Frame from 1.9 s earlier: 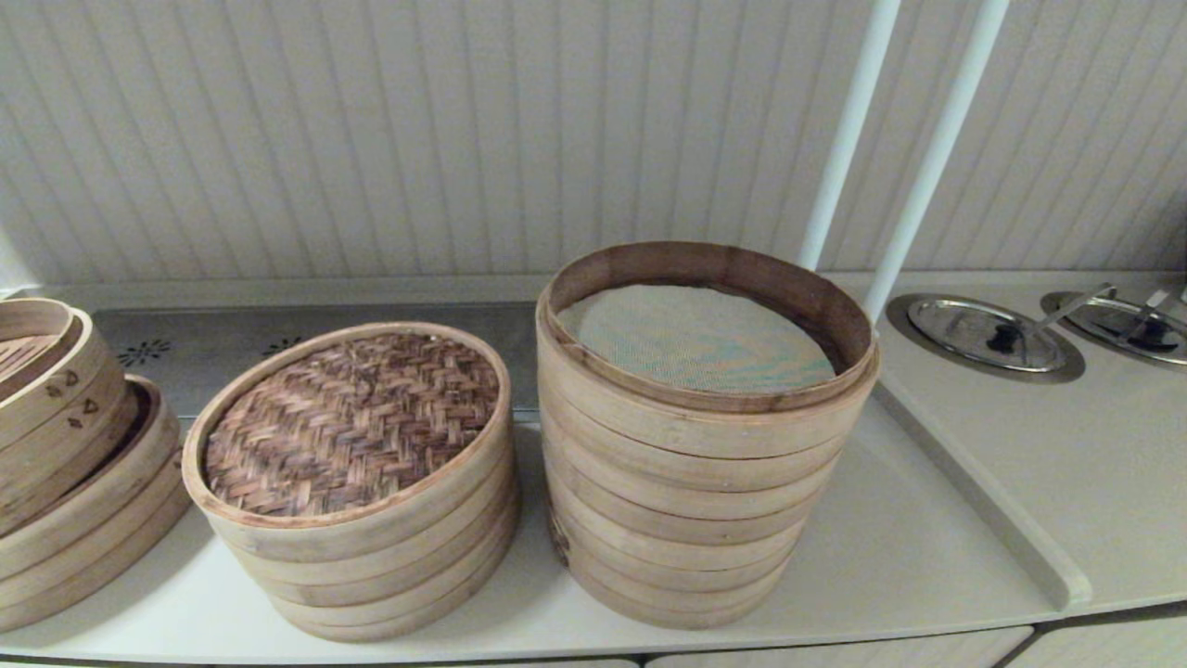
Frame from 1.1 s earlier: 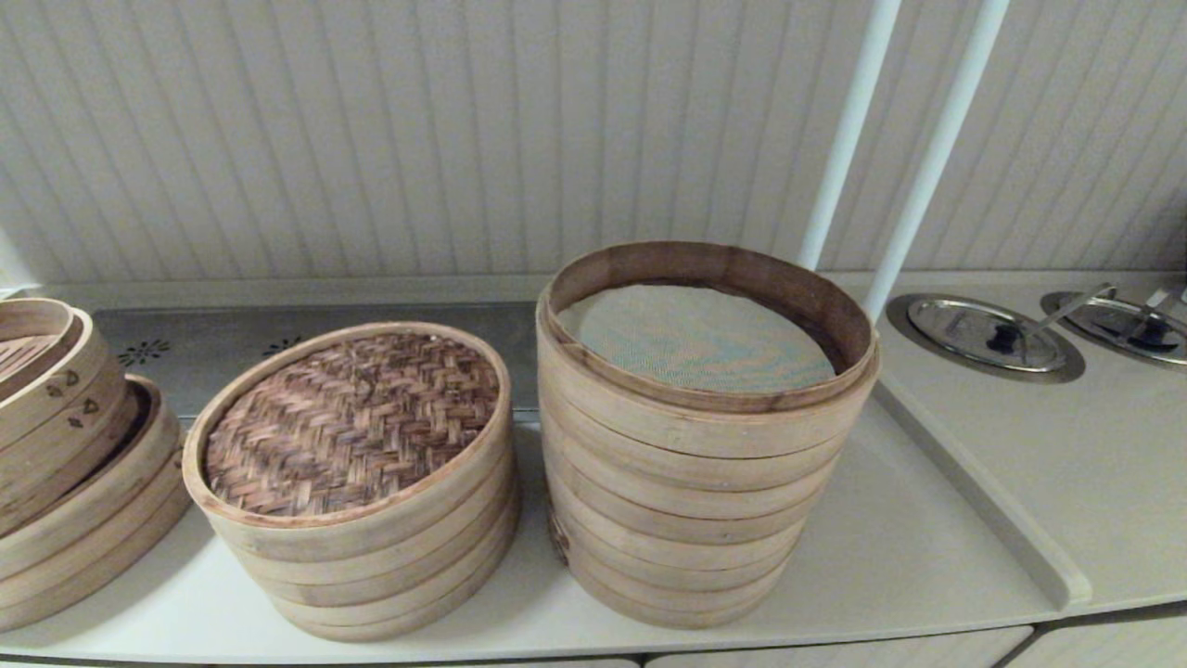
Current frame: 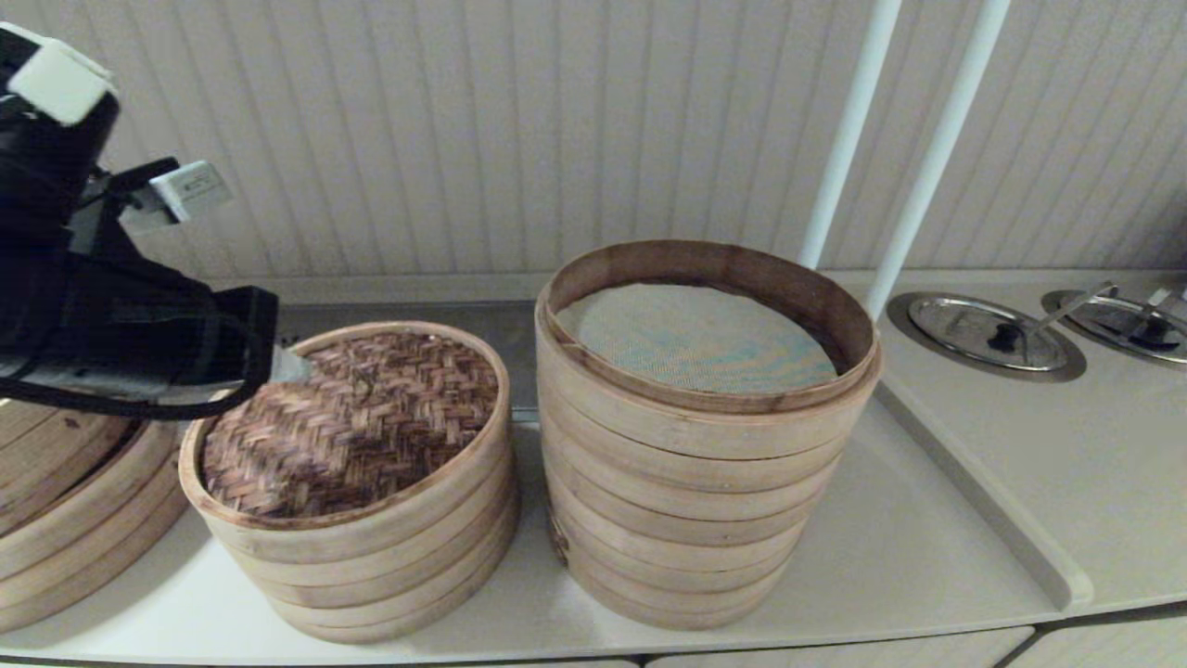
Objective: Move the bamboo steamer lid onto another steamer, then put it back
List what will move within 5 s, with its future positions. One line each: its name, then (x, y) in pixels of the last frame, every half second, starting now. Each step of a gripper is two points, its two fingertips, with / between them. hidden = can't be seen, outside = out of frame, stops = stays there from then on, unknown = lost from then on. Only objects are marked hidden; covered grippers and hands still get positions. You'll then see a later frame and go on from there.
woven bamboo steamer lid: (349, 438) (349, 438) (349, 438) (349, 438) (349, 438) (348, 438) (346, 437) (334, 415) (310, 364) (287, 313) (335, 219)
robot's left gripper: (352, 392)/(354, 392) (359, 393)/(424, 385) (362, 402)/(454, 389) (358, 402)/(460, 389) (349, 404)/(455, 390) (375, 403)/(420, 398) (399, 400)/(401, 400) (396, 375)/(399, 374) (379, 339)/(382, 339) (354, 258)/(356, 258) (396, 162)/(398, 161)

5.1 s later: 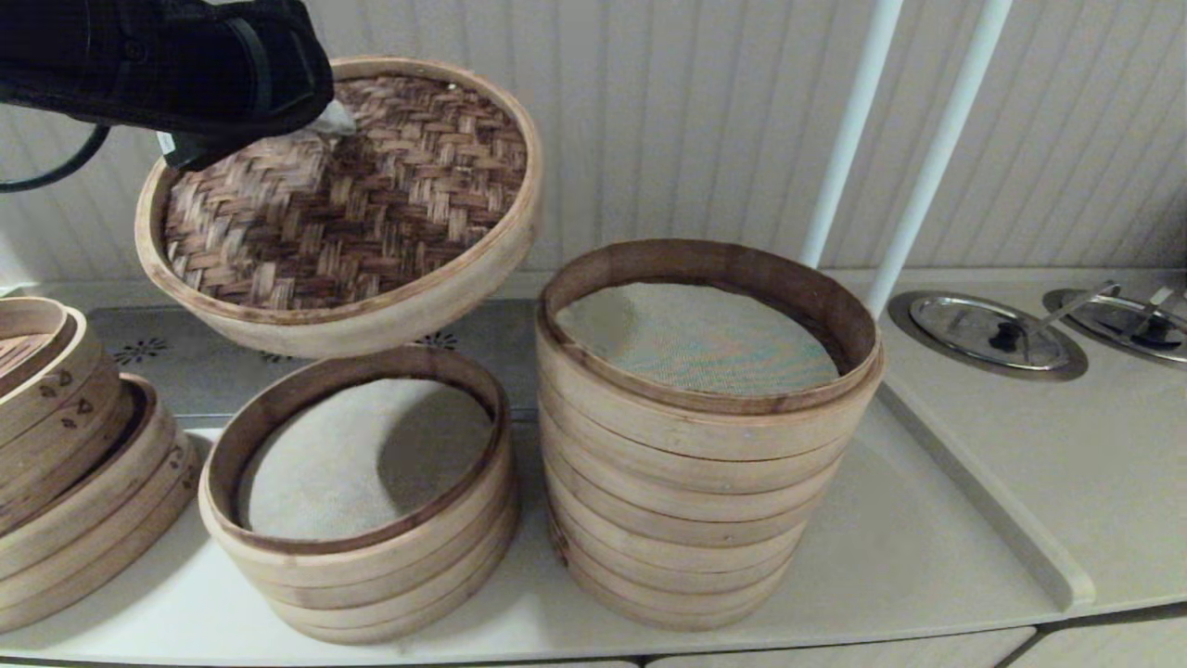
woven bamboo steamer lid: (341, 206) (453, 155) (560, 178) (633, 207) (667, 224) (699, 241) (713, 262) (709, 287) (708, 283) (702, 273) (696, 266)
robot's left gripper: (406, 155)/(409, 154) (498, 108)/(501, 107) (604, 119)/(607, 118) (673, 167)/(676, 166) (697, 175)/(700, 175) (738, 191)/(741, 190) (744, 211)/(747, 211) (747, 236)/(750, 236) (744, 229)/(747, 229) (740, 220)/(743, 219) (731, 204)/(734, 204)

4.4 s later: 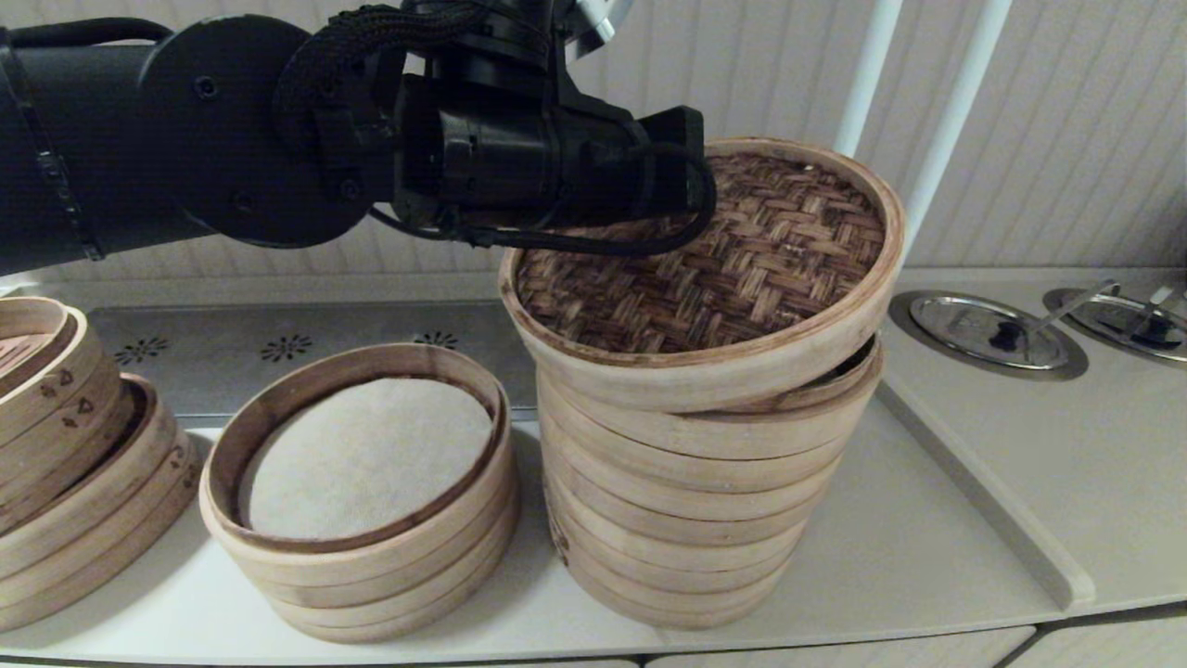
woven bamboo steamer lid: (703, 275) (697, 268) (691, 261) (661, 260) (663, 261) (674, 266) (666, 266) (689, 271) (655, 269) (674, 292) (684, 296)
robot's left gripper: (741, 220)/(744, 220) (737, 208)/(740, 208) (726, 203)/(729, 202) (727, 202)/(730, 202) (721, 202)/(724, 201) (719, 203)/(722, 202) (717, 203)/(720, 203) (715, 204)/(718, 204) (709, 203)/(712, 202) (711, 230)/(714, 229) (728, 230)/(731, 230)

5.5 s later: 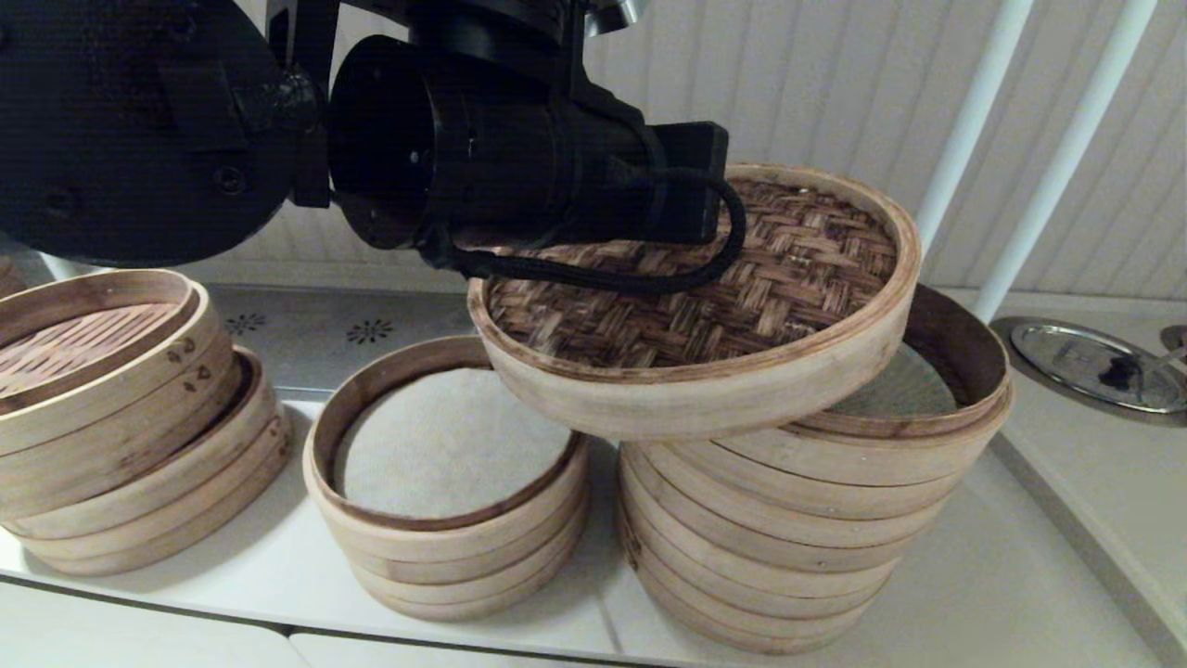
woven bamboo steamer lid: (694, 301) (692, 308) (701, 304) (685, 304) (685, 300) (680, 306) (691, 306) (704, 309) (708, 322) (699, 329) (690, 327)
robot's left gripper: (741, 228)/(744, 229) (750, 235)/(753, 236) (749, 225)/(753, 226) (739, 223)/(743, 224) (727, 230)/(730, 230) (729, 242)/(732, 242) (736, 244)/(739, 244) (755, 237)/(759, 237) (766, 248)/(769, 248) (755, 257)/(758, 257) (730, 252)/(733, 252)

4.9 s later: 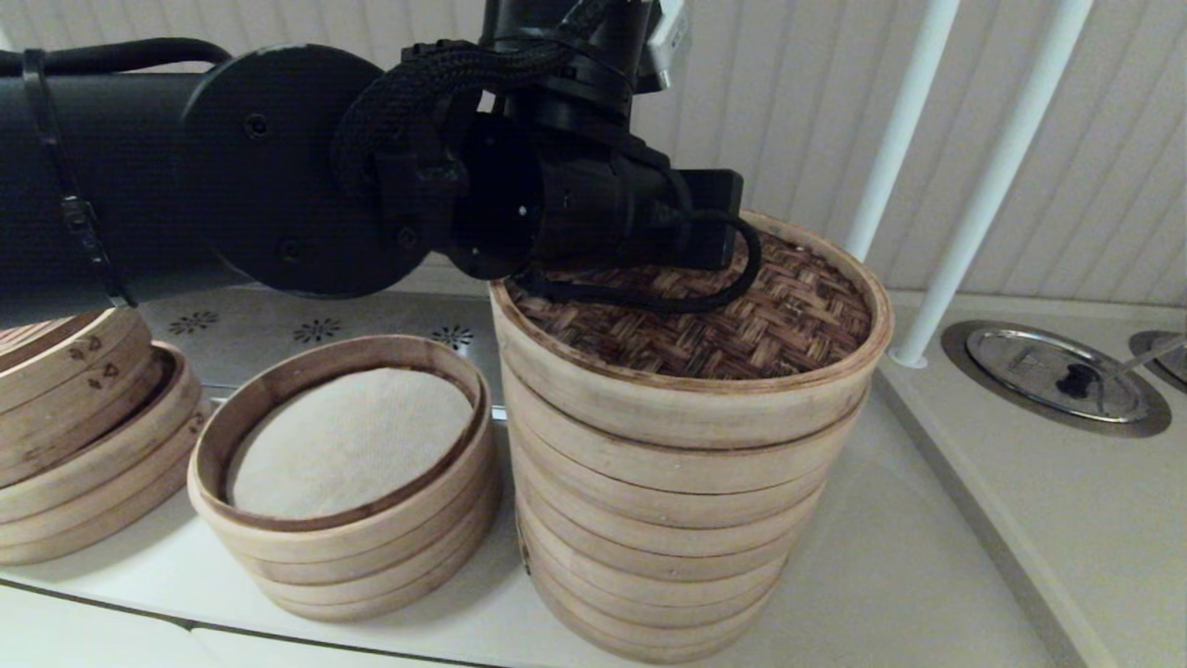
robot's left gripper: (734, 250)/(737, 250) (723, 256)/(726, 256) (721, 271)/(724, 271) (706, 280)/(721, 282) (667, 251)/(754, 259) (631, 200)/(760, 203) (475, 191)/(544, 192) (197, 335)/(200, 335) outside outside outside

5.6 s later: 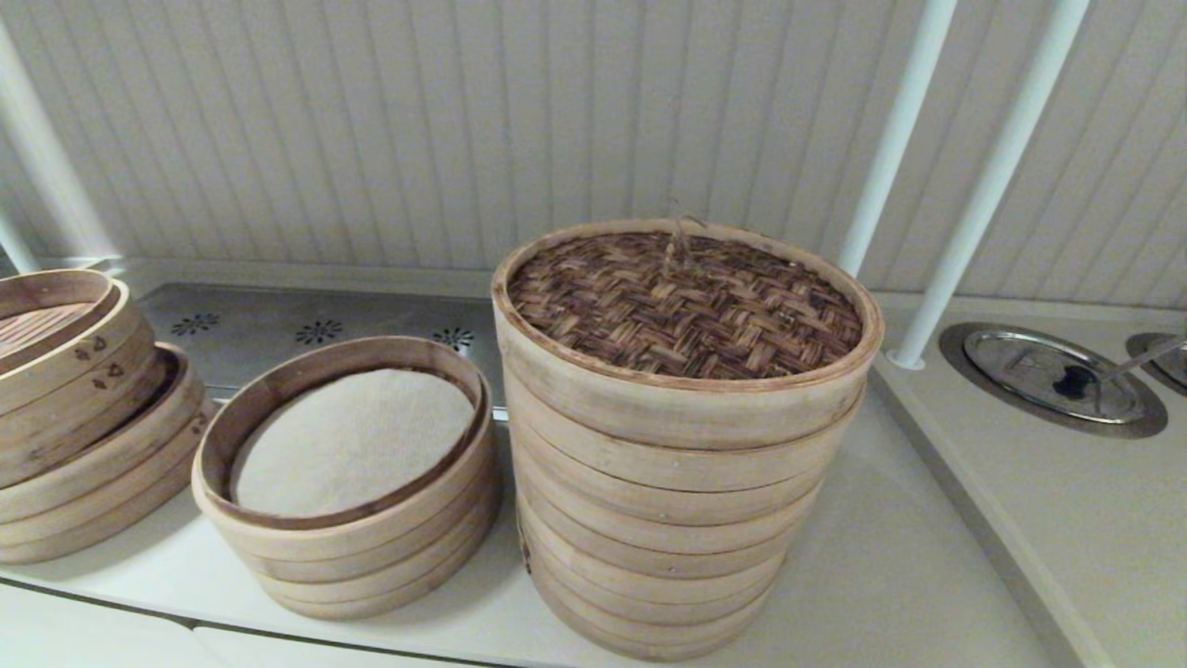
woven bamboo steamer lid: (688, 332) (688, 332) (688, 332) (688, 332) (683, 348) (680, 367) (678, 386) (676, 395) stops

